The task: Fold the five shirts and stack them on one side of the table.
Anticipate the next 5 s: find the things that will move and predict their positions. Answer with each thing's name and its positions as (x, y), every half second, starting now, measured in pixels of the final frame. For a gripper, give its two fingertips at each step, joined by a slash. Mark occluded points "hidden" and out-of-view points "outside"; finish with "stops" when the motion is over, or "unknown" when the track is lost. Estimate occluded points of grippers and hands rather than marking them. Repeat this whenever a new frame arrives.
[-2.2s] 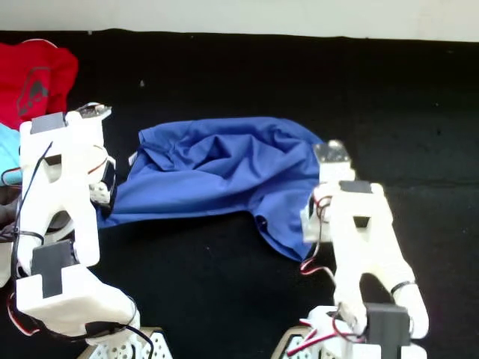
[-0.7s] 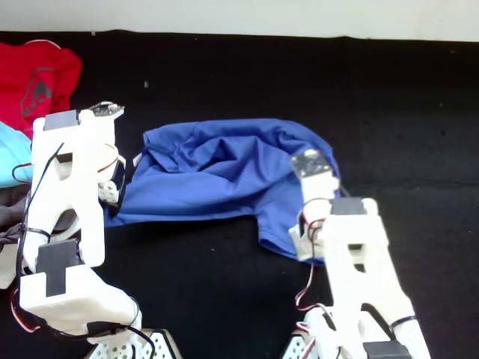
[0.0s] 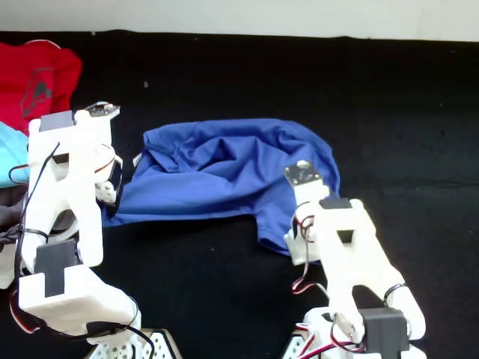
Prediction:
royal blue T-shirt: (237, 178) (234, 178) (236, 180) (238, 182) (240, 186) (242, 195) (241, 198) (240, 197) (243, 194) (249, 165) (257, 186)
left gripper: (110, 218)/(104, 217) (109, 218)/(103, 218) (115, 217)/(108, 216) (121, 215)/(113, 214) (131, 220)/(119, 217) (155, 250)/(128, 238) (164, 264)/(130, 247) (153, 261)/(144, 257) (135, 227)/(126, 224) (117, 162)/(107, 160) (99, 168)/(86, 165)
right gripper: (308, 249)/(335, 240) (315, 238)/(323, 236) (334, 208)/(343, 206) (353, 177)/(362, 177) (366, 160)/(376, 160) (361, 195)/(370, 194) (359, 209)/(368, 208) (359, 209)/(368, 208) (366, 185)/(376, 185) (398, 124)/(410, 123) (427, 149)/(435, 150)

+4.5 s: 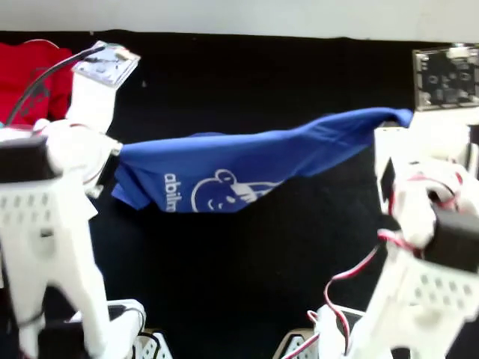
royal blue T-shirt: (249, 165) (257, 186) (265, 208) (272, 228) (273, 239) (274, 250) (272, 260) (269, 269) (267, 196) (265, 147) (261, 150)
left gripper: (117, 162)/(107, 160) (99, 168)/(86, 165) (80, 175)/(64, 169) (65, 180)/(47, 173) (62, 183)/(46, 175) (59, 186)/(45, 178) (46, 207)/(30, 197) (31, 231)/(11, 221) (109, 132)/(97, 128) (132, 70)/(122, 67) (140, 68)/(131, 64)
right gripper: (398, 124)/(410, 123) (427, 149)/(435, 150) (455, 173)/(459, 176) (478, 196)/(478, 200) (478, 214)/(478, 218) (478, 231)/(478, 236) (478, 246)/(478, 251) (478, 261)/(478, 266) (420, 106)/(429, 107) (410, 36)/(421, 35) (394, 40)/(404, 40)

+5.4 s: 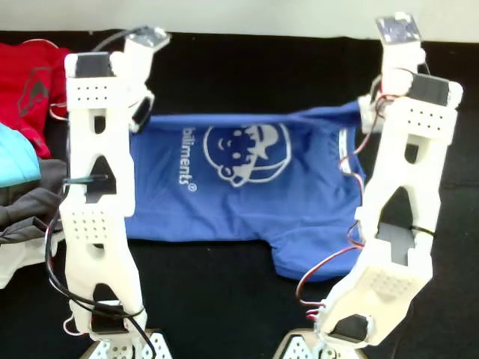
royal blue T-shirt: (255, 184) (253, 190) (254, 196) (256, 202) (254, 205) (254, 206) (253, 206) (250, 201) (245, 194) (242, 189) (242, 189)
left gripper: (141, 127)/(133, 124) (138, 173)/(130, 170) (134, 200)/(126, 197) (130, 227)/(123, 224) (133, 239)/(111, 228) (127, 191)/(94, 178) (141, 171)/(123, 165) (139, 164)/(130, 161) (123, 158)/(115, 156) (116, 163)/(108, 162) (123, 185)/(114, 184)
right gripper: (373, 110)/(382, 109) (373, 162)/(381, 162) (369, 197)/(377, 197) (365, 233)/(373, 232) (351, 255)/(372, 250) (356, 213)/(392, 202) (337, 180)/(357, 175) (338, 155)/(351, 153) (357, 131)/(375, 129) (357, 134)/(380, 131) (328, 180)/(354, 172)

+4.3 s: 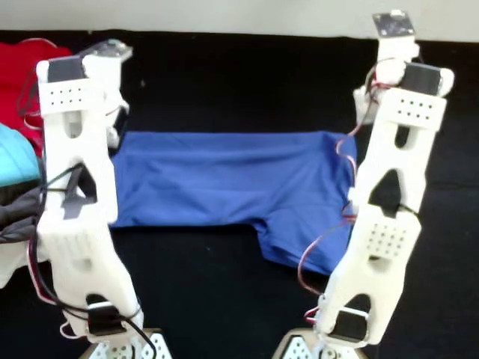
royal blue T-shirt: (242, 189) (242, 189) (242, 189) (242, 190) (241, 191) (241, 191) (241, 190) (239, 188) (235, 181) (229, 174) (229, 174)
left gripper: (114, 155)/(106, 153) (120, 176)/(112, 175) (126, 198)/(118, 198) (130, 211)/(121, 211) stops
right gripper: (368, 116)/(390, 114) (339, 162)/(364, 156) (310, 208)/(338, 197) (290, 238)/(319, 224) (285, 252)/(310, 237) (290, 258)/(320, 243) (293, 271)/(313, 261) (298, 256)/(307, 250) (305, 210)/(313, 206) (302, 175)/(309, 170) (287, 181)/(295, 177)

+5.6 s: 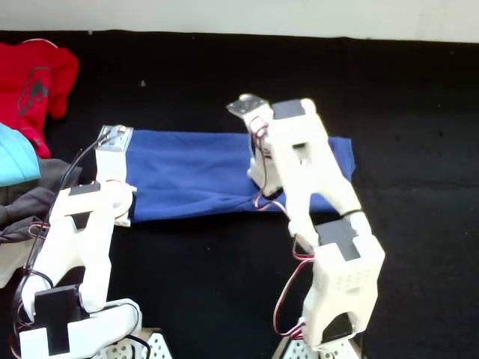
royal blue T-shirt: (228, 175) (228, 175) (228, 175) (228, 175) (228, 175) (228, 175) (228, 175) (219, 174) (208, 173) (220, 171) (251, 171)
left gripper: (130, 211)/(121, 211) (130, 211)/(121, 211) (130, 211)/(121, 211) (130, 211)/(121, 211) (113, 192)/(102, 192) (118, 178)/(84, 177) (125, 180)/(89, 180) (121, 172)/(96, 171) (116, 160)/(101, 159) (167, 149)/(159, 146) (266, 150)/(256, 143)
right gripper: (270, 189)/(278, 185) (279, 189)/(288, 185) (288, 189)/(299, 184) (316, 226)/(331, 220) (349, 264)/(361, 263) (358, 275)/(367, 276) (361, 267)/(370, 268) (363, 264)/(372, 264) stops

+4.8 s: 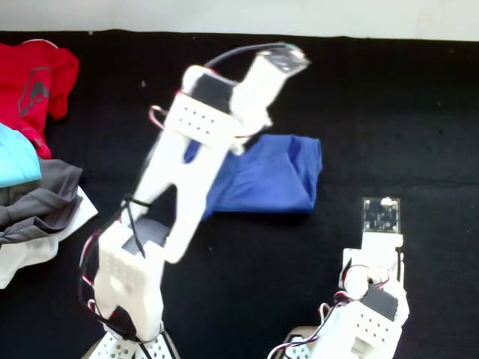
royal blue T-shirt: (247, 171) (256, 173) (256, 173) (256, 173) (256, 173) (256, 173) (256, 173) (256, 173) (256, 173) (256, 174) (264, 176)
left gripper: (249, 144)/(241, 139) (292, 159)/(279, 149) (266, 160)/(257, 154) (270, 181)/(263, 176) (278, 179)/(272, 174) (292, 189)/(286, 183) (291, 177)/(284, 172) (274, 151)/(267, 148) (292, 150)/(285, 145) (296, 149)/(289, 145) (311, 173)/(305, 168)

